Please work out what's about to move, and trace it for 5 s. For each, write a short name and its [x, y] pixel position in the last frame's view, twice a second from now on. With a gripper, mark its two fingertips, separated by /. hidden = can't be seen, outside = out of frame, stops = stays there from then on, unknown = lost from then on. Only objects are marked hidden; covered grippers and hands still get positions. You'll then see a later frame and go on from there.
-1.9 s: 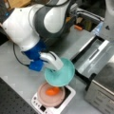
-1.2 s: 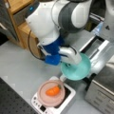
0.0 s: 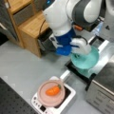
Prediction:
teal bowl: [85, 57] [88, 55] [90, 55] [92, 55] [97, 54] [102, 54] [105, 54] [108, 55] [110, 56] [110, 57] [109, 57]
gripper: [76, 56]/[77, 56] [79, 55]/[80, 55] [80, 55]/[81, 55] [83, 55]/[83, 55] [87, 54]/[87, 54] [91, 54]/[92, 54] [96, 54]/[96, 54] [98, 55]/[98, 55] [100, 56]/[100, 56] [96, 56]/[105, 57] [93, 56]/[108, 57]

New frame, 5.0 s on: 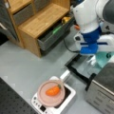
teal bowl: [109, 57] [108, 57] [107, 57] [107, 57] [106, 57] stops
gripper: [93, 56]/[108, 57] [91, 54]/[106, 55] [89, 53]/[103, 55] [85, 54]/[100, 57] [80, 54]/[94, 60] [74, 56]/[88, 64] [68, 57]/[81, 66] [62, 61]/[75, 71] [59, 64]/[72, 74] [52, 64]/[65, 74] [43, 70]/[54, 81]

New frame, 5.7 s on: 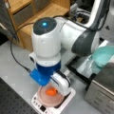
gripper: [45, 79]/[57, 91] [49, 83]/[60, 94] [48, 82]/[60, 94] [49, 83]/[61, 94] [47, 82]/[59, 94] [47, 83]/[59, 94] [47, 84]/[59, 96] [48, 84]/[59, 95] [48, 84]/[59, 95] [48, 84]/[59, 95] [48, 85]/[59, 96]

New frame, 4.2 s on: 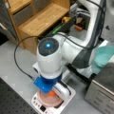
orange toy carrot: [53, 91] [53, 91] [54, 92] [54, 92] [54, 92] [54, 90] [55, 88] [56, 87] [57, 82] [58, 76] [59, 68]
gripper: [48, 84]/[59, 95] [48, 85]/[59, 96] [48, 87]/[58, 97] [51, 90]/[56, 95] [51, 90]/[56, 95] [51, 87]/[56, 92] [52, 85]/[58, 90] [53, 84]/[59, 89] [55, 81]/[60, 87] [57, 74]/[61, 81] [59, 66]/[61, 73]

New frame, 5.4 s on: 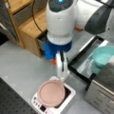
orange toy carrot: [59, 61] [68, 56] [76, 52] [84, 49] [89, 45] [95, 41] [101, 39] hidden hidden hidden [112, 49]
gripper: [59, 60]/[60, 67] [66, 55]/[66, 61] [80, 48]/[79, 55] [82, 47]/[81, 53] [88, 44]/[85, 50] [95, 38]/[91, 43] [100, 37]/[96, 42] [107, 39]/[103, 44] [112, 42]/[109, 47] [112, 42]/[110, 47] [112, 44]/[109, 49]

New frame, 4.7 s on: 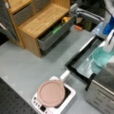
teal bowl: [106, 57] [106, 57] [106, 57] [106, 56] [104, 54] [104, 54] [103, 53] stops
orange toy carrot: hidden [112, 49] [110, 52] [108, 53] [101, 54] [101, 54] [100, 53] [101, 53] stops
gripper: [112, 42]/[110, 47] [112, 46]/[109, 51] [111, 49]/[108, 54] [110, 49]/[107, 55] [111, 47]/[105, 58] [110, 47]/[104, 58] [109, 47]/[102, 57] [106, 46]/[99, 57] [103, 46]/[96, 56] [100, 46]/[94, 57] [95, 48]/[91, 59]

